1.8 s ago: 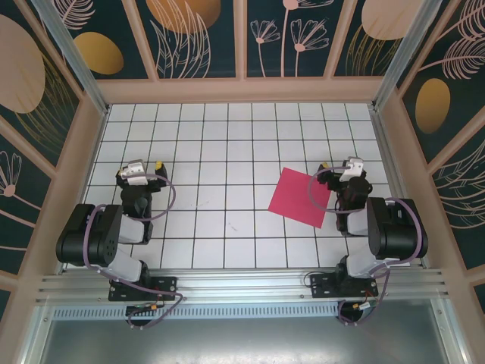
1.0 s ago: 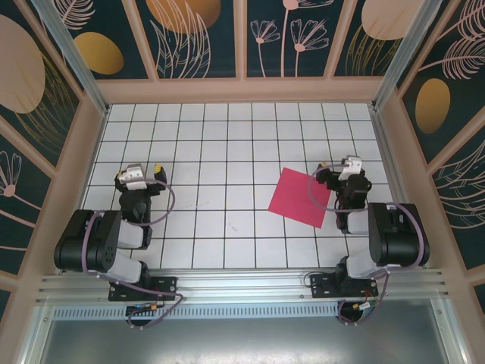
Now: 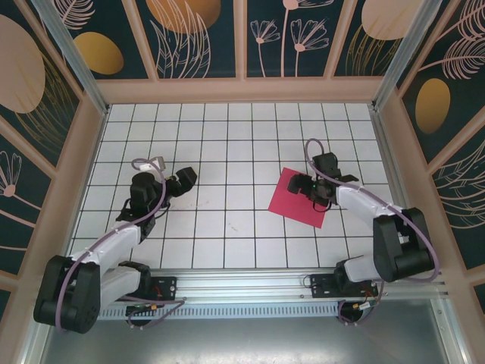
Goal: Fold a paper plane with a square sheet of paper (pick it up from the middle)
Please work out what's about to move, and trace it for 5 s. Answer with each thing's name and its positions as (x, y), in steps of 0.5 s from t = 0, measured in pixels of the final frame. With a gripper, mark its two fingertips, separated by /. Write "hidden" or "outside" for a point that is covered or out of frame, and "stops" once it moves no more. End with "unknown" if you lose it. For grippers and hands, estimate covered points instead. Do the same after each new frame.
red square paper sheet: (301, 197) (297, 194) (284, 196) (279, 196) (279, 196) (279, 196) (278, 196) (277, 195) (256, 187) stops
robot's left gripper: (175, 177)/(193, 170) (176, 178)/(195, 170) (174, 177)/(194, 170) (204, 182)/(225, 179) (208, 181)/(228, 177) (208, 181)/(228, 177) (208, 180)/(228, 176) (208, 179)/(228, 175) (205, 177)/(226, 172) (205, 175)/(226, 171) (215, 176)/(232, 172)
robot's right gripper: (292, 187)/(312, 196) (273, 182)/(291, 186) (250, 192)/(267, 188) (269, 185)/(289, 184) (265, 194)/(286, 191) (265, 197)/(286, 193) (268, 195)/(286, 193) (269, 193)/(281, 192) (250, 182)/(261, 183) (262, 178)/(270, 183) (265, 181)/(275, 186)

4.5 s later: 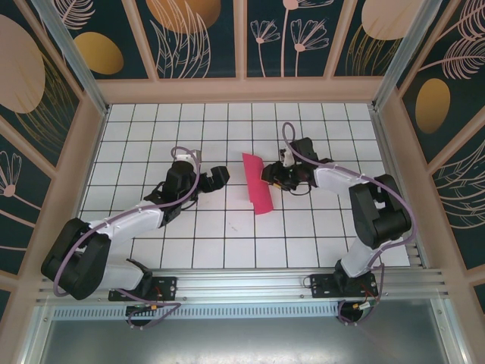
robot's left gripper: (205, 175)/(226, 171) (215, 176)/(232, 172) (229, 180)/(238, 176) (236, 183)/(243, 178) (237, 181)/(244, 177) (238, 180)/(244, 176) (239, 180)/(245, 176) (240, 181)/(245, 178) (240, 181)/(245, 178) (241, 182)/(245, 178) (246, 183)/(248, 182)
robot's right gripper: (261, 178)/(270, 183) (265, 181)/(275, 186) (262, 186)/(273, 190) stops

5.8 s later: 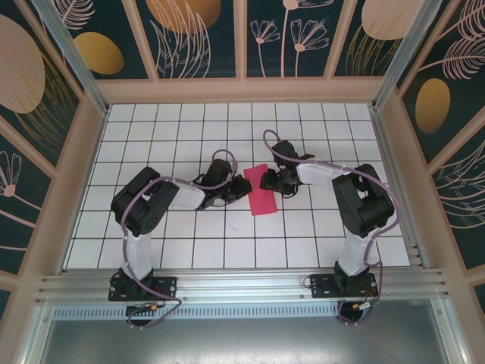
robot's right gripper: (264, 187)/(276, 190) (264, 187)/(276, 190) (261, 178)/(272, 180) (262, 183)/(265, 184) (267, 189)/(270, 190) (266, 192)/(269, 193) (267, 198)/(270, 199) (267, 206)/(270, 207) (268, 209)/(271, 210) (265, 188)/(268, 189) (265, 188)/(268, 190)

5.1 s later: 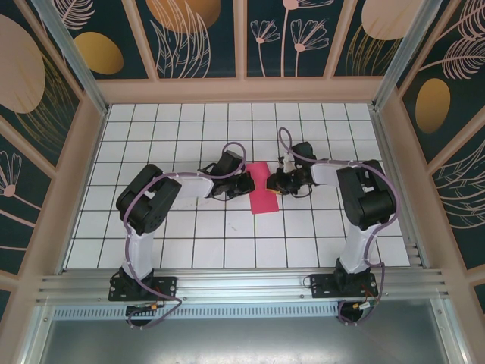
robot's right gripper: (266, 188)/(269, 189) (265, 180)/(268, 182) (264, 172)/(267, 174) (265, 174)/(268, 175) (262, 163)/(265, 164) (263, 168)/(266, 170) (261, 163)/(264, 164) (263, 164)/(266, 165) (264, 164)/(267, 166) (264, 163)/(267, 165) (265, 179)/(268, 181)

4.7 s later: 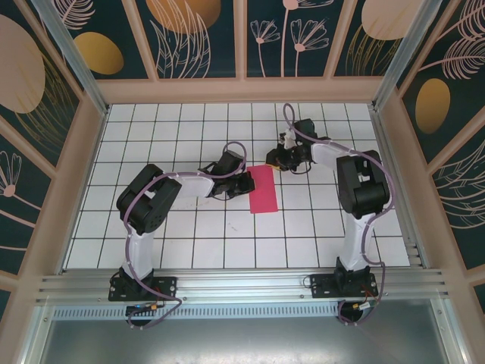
robot's left gripper: (252, 188)/(252, 187) (252, 188)/(252, 187) (252, 188)/(252, 187) (252, 188)/(252, 187) (252, 188)/(252, 187) (252, 188)/(252, 187) (252, 188)/(252, 187) (252, 188)/(252, 187) (251, 188)/(252, 187) (245, 176)/(252, 173) (235, 190)/(243, 186)
robot's right gripper: (265, 163)/(268, 165) (265, 180)/(268, 182) (265, 193)/(268, 195) (266, 198)/(269, 200) (267, 208)/(271, 210) (266, 173)/(269, 175) (263, 167)/(266, 169) (263, 164)/(266, 166) (263, 165)/(267, 167) (266, 180)/(274, 182) (265, 193)/(273, 194)

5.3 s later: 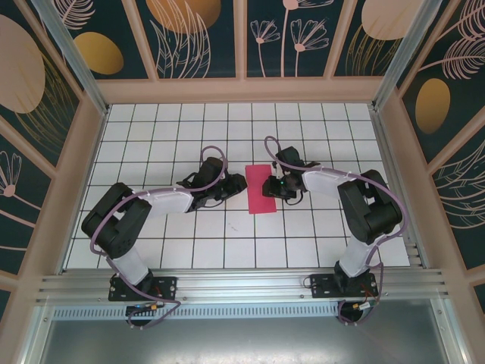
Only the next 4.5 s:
robot's left gripper: (237, 188)/(245, 184) (238, 192)/(245, 188) (239, 192)/(247, 187) (241, 191)/(249, 187) (241, 192)/(249, 187) (241, 190)/(249, 186) (241, 190)/(249, 186) (243, 192)/(251, 187) (247, 192)/(253, 188) (251, 190)/(254, 188)
robot's right gripper: (265, 193)/(273, 194) (266, 187)/(273, 189) (266, 191)/(273, 193) (267, 189)/(274, 192) (264, 179)/(271, 182) (266, 182)/(273, 184) stops

